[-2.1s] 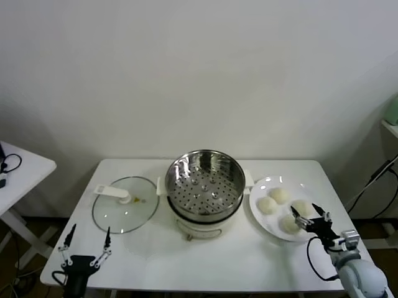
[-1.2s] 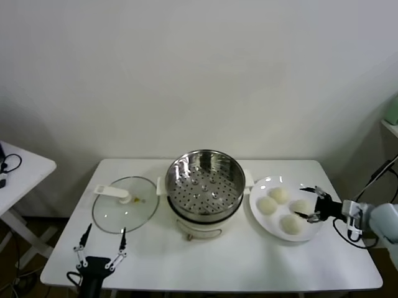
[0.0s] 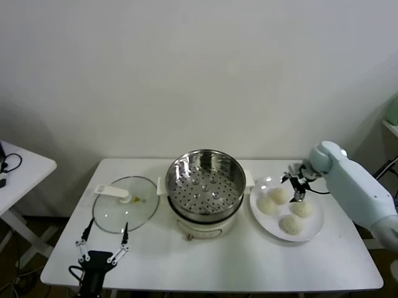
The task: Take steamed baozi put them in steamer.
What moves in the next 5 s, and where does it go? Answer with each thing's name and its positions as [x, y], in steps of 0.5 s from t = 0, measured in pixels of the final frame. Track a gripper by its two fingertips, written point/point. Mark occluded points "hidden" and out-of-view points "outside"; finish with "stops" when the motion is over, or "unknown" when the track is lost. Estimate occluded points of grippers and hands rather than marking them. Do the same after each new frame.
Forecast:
white steamed baozi: [279, 196] [279, 196] [279, 195] [281, 189] [277, 167] [253, 163] [224, 165] [207, 166] [206, 168] stops
robot's left gripper: [92, 222]/[124, 226] [89, 221]/[122, 226] [87, 224]/[121, 229] [88, 224]/[122, 228] [88, 226]/[122, 230] [83, 233]/[117, 236] [77, 236]/[112, 238] [77, 236]/[112, 238] [78, 237]/[112, 240] [84, 237]/[118, 239] [86, 238]/[120, 242]
robot's right gripper: [281, 186]/[289, 206] [276, 188]/[283, 207] [276, 194]/[281, 206] [279, 185]/[284, 198] [270, 160]/[279, 173] [232, 139]/[247, 148] [201, 157]/[218, 161] [195, 171]/[211, 173] [192, 169]/[214, 173] [203, 161]/[224, 170] [244, 151]/[261, 169]

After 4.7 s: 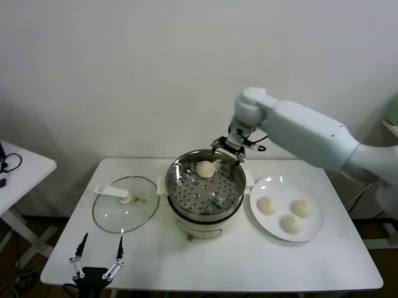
white steamed baozi: [267, 206] [267, 206] [267, 206] [267, 206] [267, 205] [267, 201] [265, 179] [234, 160] [205, 164] [191, 174] [187, 179]
robot's right gripper: [219, 154]/[239, 168] [254, 157]/[268, 176] [262, 181]/[272, 200] [265, 195]/[273, 214] [264, 199]/[271, 218] [265, 201]/[270, 212] [260, 173]/[268, 185] [226, 151]/[240, 160] [192, 164]/[206, 170] [182, 174]/[195, 179] [180, 177]/[193, 185]

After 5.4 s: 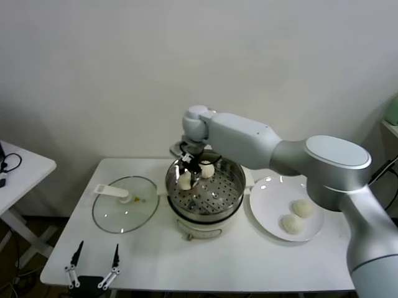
white steamed baozi: [292, 224] [292, 224] [292, 224] [292, 224] [292, 224] [292, 224] [292, 224] [292, 224] [292, 224] [290, 222] [283, 207]
robot's right gripper: [181, 179]/[190, 189] [181, 179]/[187, 190] [181, 179]/[186, 191] [181, 171]/[186, 190] [194, 158]/[202, 178] [253, 160]/[263, 180] [283, 200]/[295, 222] [291, 215]/[303, 236] [289, 215]/[300, 237] [286, 216]/[295, 234] [285, 211]/[291, 222]

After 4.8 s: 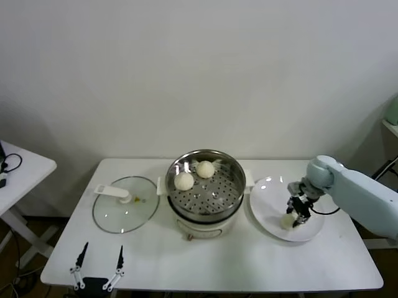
white steamed baozi: [289, 221] [274, 187] [228, 165] [206, 192] [202, 205] stops
white steamed baozi: [302, 209] [302, 209] [302, 209] [302, 209] [302, 209] [302, 209] [302, 209] [302, 209] [302, 207] [301, 206] [296, 198]
robot's left gripper: [85, 247]/[119, 249] [85, 246]/[118, 249] [82, 248]/[116, 250] [76, 251]/[111, 253] [75, 250]/[110, 252] [80, 249]/[114, 251] [85, 248]/[119, 251] stops
robot's right gripper: [287, 218]/[293, 230] [270, 185]/[278, 197] [221, 162]/[237, 172] [198, 196]/[214, 201] [192, 209]/[213, 214] [200, 184]/[223, 195] [258, 164]/[274, 182] [291, 184]/[303, 204] [297, 198]/[308, 217] [300, 205]/[309, 223] [297, 200]/[302, 211]

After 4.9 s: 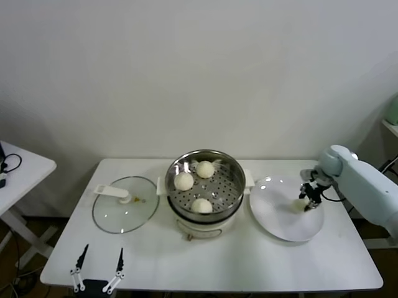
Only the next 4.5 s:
white steamed baozi: [301, 205] [275, 169] [238, 170] [231, 184] [231, 185] [226, 189] stops
robot's left gripper: [85, 249]/[119, 252] [88, 249]/[121, 252] [91, 250]/[124, 253] [93, 251]/[125, 255] [93, 251]/[125, 255] [95, 251]/[126, 254] [98, 245]/[130, 249] [101, 240]/[133, 244] [96, 229]/[129, 232] [100, 216]/[133, 221]
robot's right gripper: [300, 205]/[305, 215] [276, 170]/[279, 181] [238, 167]/[242, 180] [229, 181]/[233, 193] [229, 181]/[234, 197] [222, 164]/[227, 186] [215, 115]/[209, 137] [237, 99]/[218, 114] [280, 142]/[256, 147] [314, 194]/[289, 192]

